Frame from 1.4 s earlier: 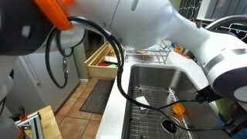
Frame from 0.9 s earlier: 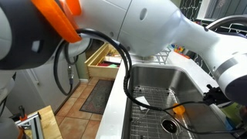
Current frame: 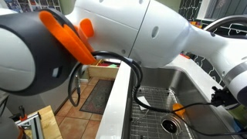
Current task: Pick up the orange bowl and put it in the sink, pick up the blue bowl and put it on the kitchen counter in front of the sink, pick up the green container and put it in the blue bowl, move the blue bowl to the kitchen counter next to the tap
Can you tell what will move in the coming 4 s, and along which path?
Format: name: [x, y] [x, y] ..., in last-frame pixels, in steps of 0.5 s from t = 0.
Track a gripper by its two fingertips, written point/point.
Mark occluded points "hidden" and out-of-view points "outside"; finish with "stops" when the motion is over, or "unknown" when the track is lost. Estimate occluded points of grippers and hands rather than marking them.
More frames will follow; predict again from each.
gripper: outside outside outside outside outside outside outside outside outside/[228, 72]

